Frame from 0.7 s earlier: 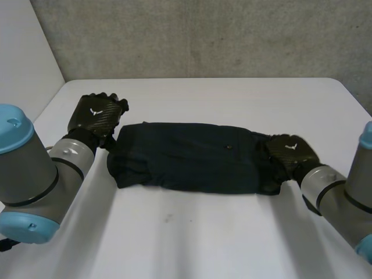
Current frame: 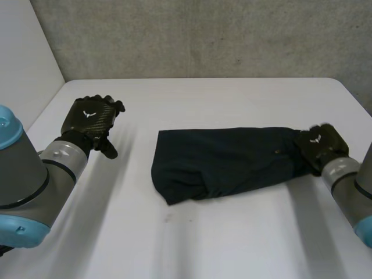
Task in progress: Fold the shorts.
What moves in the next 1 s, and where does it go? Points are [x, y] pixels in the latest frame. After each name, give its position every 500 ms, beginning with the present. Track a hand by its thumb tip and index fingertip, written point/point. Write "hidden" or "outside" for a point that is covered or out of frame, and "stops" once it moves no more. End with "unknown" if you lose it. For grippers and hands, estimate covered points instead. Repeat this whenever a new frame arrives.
dark shorts: [228, 162] [199, 161] [180, 169]
left robot hand: [114, 156]/[123, 110] [123, 152]/[135, 108] [149, 145]/[168, 112]
right robot hand: [302, 160]/[294, 143] [206, 141]/[190, 123] [210, 145]/[183, 111]

